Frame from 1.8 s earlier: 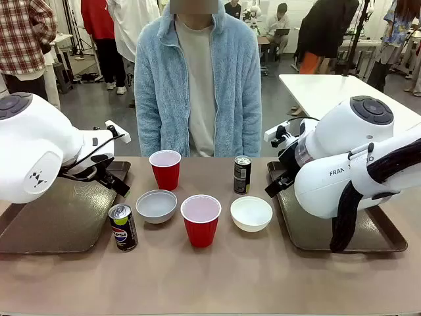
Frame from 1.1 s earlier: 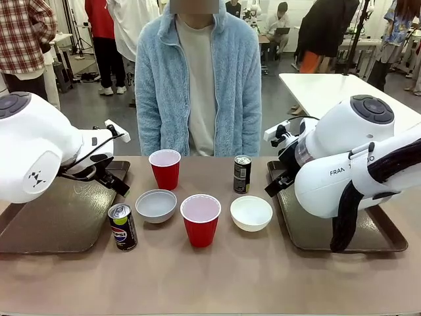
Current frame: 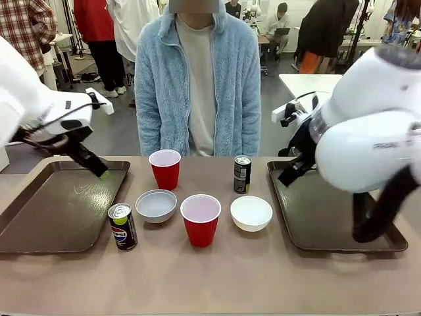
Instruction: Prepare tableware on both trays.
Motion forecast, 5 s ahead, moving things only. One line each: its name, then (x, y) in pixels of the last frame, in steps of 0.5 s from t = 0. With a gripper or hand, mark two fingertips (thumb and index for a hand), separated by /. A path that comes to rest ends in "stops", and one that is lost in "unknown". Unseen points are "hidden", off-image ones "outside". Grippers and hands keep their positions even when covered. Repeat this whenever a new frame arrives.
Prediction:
black soda can: (242, 174) (242, 174) (242, 174) (242, 174) (242, 174) (242, 174) (242, 174) (242, 174) (242, 174) (242, 174) (233, 163)
hand on the right: outside outside outside outside outside outside outside (224, 147)/(224, 152) (239, 145)/(261, 155) (233, 166)/(246, 172) (224, 160)/(229, 169)
robot's left gripper: (107, 176)/(84, 160) (82, 207)/(62, 187) (83, 205)/(65, 188) (28, 152)/(36, 161) outside outside outside outside outside (0, 163)/(0, 180) (69, 160)/(46, 160)
robot's right gripper: (304, 167)/(281, 184) (346, 198)/(319, 225) (342, 193)/(314, 211) (402, 171)/(385, 153) outside outside outside stops

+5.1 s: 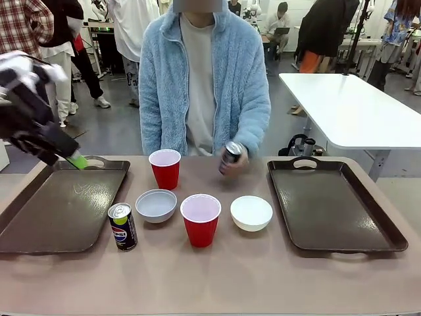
black soda can: (230, 159) (201, 76) (249, 105) (317, 149) (324, 162) stops
light grey bowl: (157, 206) (157, 206) (157, 206) (157, 206) (157, 206) (155, 205) (154, 204) (154, 202) (133, 174) (87, 150) (60, 141)
hand on the left: outside outside outside outside outside outside outside outside outside (168, 142)/(147, 155) (179, 157)/(156, 170)
hand on the right: (222, 155)/(226, 165) (195, 74)/(191, 76) (237, 99)/(245, 101) (305, 149)/(326, 143) (312, 157)/(335, 144) outside outside outside outside outside outside
robot's left gripper: (82, 166)/(57, 163) (117, 170)/(87, 164) (120, 169)/(90, 163) (134, 183)/(106, 180) (149, 195)/(122, 191) (147, 199)/(127, 195) (139, 204)/(132, 202) (139, 198)/(138, 197) (124, 176)/(123, 176) (70, 145)/(69, 145) (39, 136)/(38, 136)

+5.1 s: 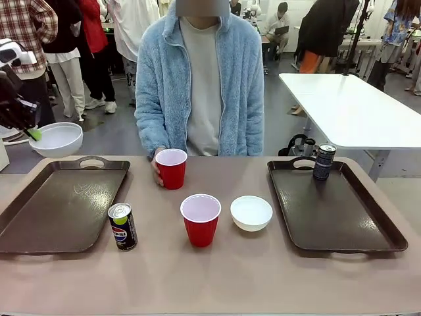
light grey bowl: (56, 140) (55, 168) (3, 218) (5, 215) (46, 211) (68, 210) (64, 213) stops
red plastic cup: (172, 169) (136, 157) (87, 166) stops
hand on the left: (182, 161)/(159, 173) (148, 150)/(122, 163) (104, 166)/(76, 167) (84, 136)/(78, 139) outside outside outside outside outside outside outside
hand on the right: outside outside outside outside outside outside outside outside outside (228, 150)/(234, 156) (216, 171)/(229, 179)
robot's left gripper: (38, 139)/(37, 139) (37, 166)/(36, 166) outside outside (37, 199)/(36, 198) (54, 206)/(49, 205) (58, 206)/(47, 204) (57, 204)/(33, 199) (54, 191)/(25, 183) (54, 191)/(25, 184) (29, 142)/(13, 154)
robot's right gripper: outside outside outside outside outside outside outside outside outside outside (419, 201)/(399, 177)

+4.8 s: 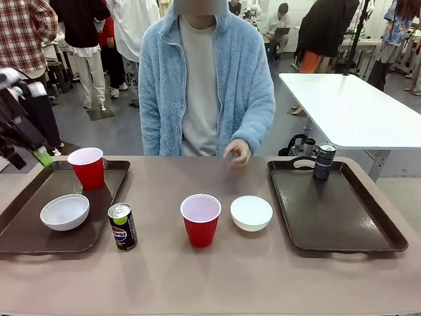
red plastic cup: (201, 220) (200, 220) (197, 211) (193, 118) (195, 60) (199, 74) (278, 142) (310, 175) stops
hand on the right: (224, 156)/(234, 162) (205, 192)/(222, 204) (191, 205)/(212, 222) (187, 120)/(196, 134) (188, 66)/(191, 74) (192, 78)/(200, 84) (263, 144)/(285, 146) (289, 177)/(323, 176) (254, 160)/(266, 160) outside outside
robot's left gripper: (48, 165)/(25, 169) (4, 123)/outside outside outside stops
robot's right gripper: outside (377, 178)/(349, 158) (336, 194)/(299, 184) (332, 199)/(297, 190) (309, 204)/(277, 203) (287, 196)/(259, 200) (307, 206)/(278, 210) (370, 229)/(333, 234) (348, 219)/(311, 222) (299, 209)/(265, 210) (293, 206)/(259, 206)

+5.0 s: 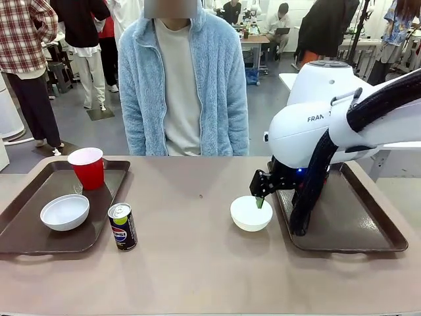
white bowl: (251, 213) (251, 213) (251, 213) (250, 212) (249, 211) (282, 209) (323, 206) (326, 209) (319, 212) (317, 216) (316, 220)
black and lime Pepsi can: (123, 227) (123, 227) (123, 227) (123, 227) (123, 227) (123, 227) (123, 227) (134, 208) (98, 153) (67, 161) (41, 188)
hand on the left: outside outside outside outside (162, 143)/(158, 147) (152, 174)/(138, 181) (140, 213)/(113, 223) (146, 199)/(120, 211) (112, 145)/(83, 150) (81, 154)/(51, 159) (54, 182)/(24, 186)
robot's right gripper: (293, 206)/(259, 206) (288, 208)/(255, 209) (271, 213)/(261, 213) (265, 211)/(264, 211) (266, 208)/(265, 208) (306, 189)/(305, 189) (351, 201)/(350, 201) (346, 207)/(345, 207) (338, 208)/(337, 208) (344, 209)/(321, 211) (359, 191)/(326, 194)

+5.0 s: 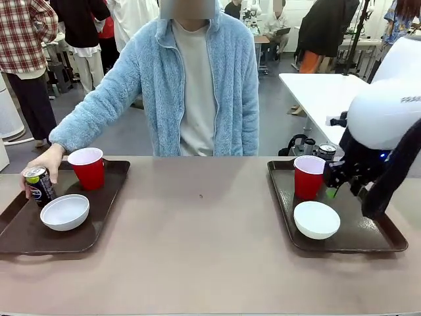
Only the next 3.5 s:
robot's right gripper: (359, 191)/(326, 194) (380, 180)/(342, 181) (379, 181)/(341, 183) (378, 181)/(341, 183) (419, 181)/(401, 159) outside outside outside

